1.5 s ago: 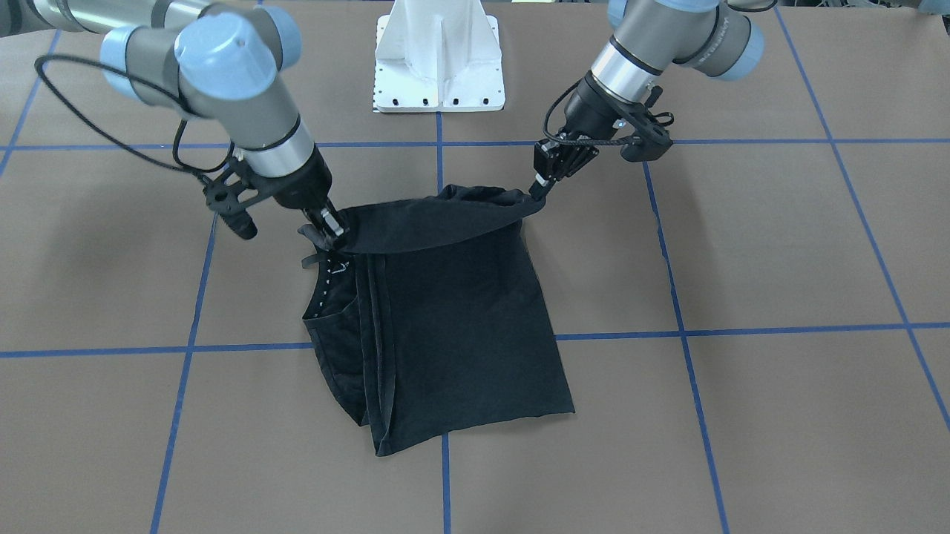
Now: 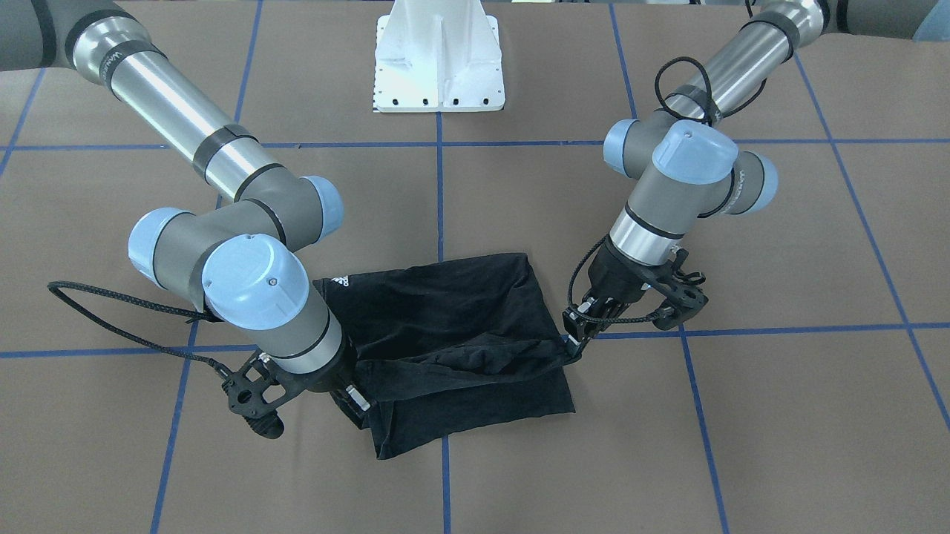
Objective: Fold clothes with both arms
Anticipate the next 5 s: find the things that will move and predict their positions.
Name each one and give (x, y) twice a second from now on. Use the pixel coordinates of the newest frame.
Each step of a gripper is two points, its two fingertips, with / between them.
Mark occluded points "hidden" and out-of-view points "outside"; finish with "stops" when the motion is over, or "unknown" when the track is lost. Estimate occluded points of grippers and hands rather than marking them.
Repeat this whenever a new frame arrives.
robot's left gripper: (571, 353)/(570, 353) (624, 424)/(608, 432) (669, 417)/(625, 428) (746, 379)/(690, 373) (895, 314)/(826, 296) outside/(921, 236) outside/(935, 212) outside/(938, 196) outside/(941, 183) outside outside
robot's right gripper: (358, 400)/(356, 398) (355, 466)/(322, 438) (314, 486)/(265, 451) (187, 447)/(124, 428) (22, 388)/outside outside outside outside outside outside outside

